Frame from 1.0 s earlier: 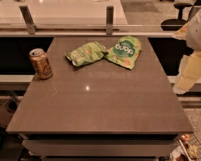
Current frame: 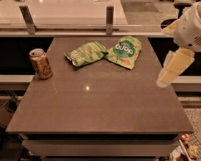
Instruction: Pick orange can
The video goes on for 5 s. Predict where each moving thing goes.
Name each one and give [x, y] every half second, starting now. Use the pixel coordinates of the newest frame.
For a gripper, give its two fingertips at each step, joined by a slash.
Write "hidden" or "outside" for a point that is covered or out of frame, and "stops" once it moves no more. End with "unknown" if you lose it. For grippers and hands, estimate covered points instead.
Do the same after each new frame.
robot gripper with yellow fingers: [160, 84]/[162, 32] [131, 80]/[139, 34] [115, 78]/[125, 35] [106, 76]/[118, 34] [101, 73]/[115, 32] [94, 69]/[108, 31] [80, 64]/[94, 29] [68, 66]/[80, 32] [55, 67]/[66, 36] [46, 69]/[57, 39] [36, 71]/[48, 41]

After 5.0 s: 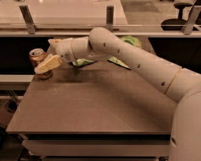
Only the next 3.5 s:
orange soda can: [41, 64] [41, 64] [41, 63] [40, 63] [39, 62] [39, 58] [39, 49] [40, 42]
robot gripper with yellow fingers: [36, 71]/[48, 41] [32, 67]/[41, 47] [31, 64]/[39, 49] [31, 63]/[38, 49] [30, 62]/[37, 48] [29, 59]/[37, 44] [30, 50]/[38, 33] [30, 44]/[38, 26]

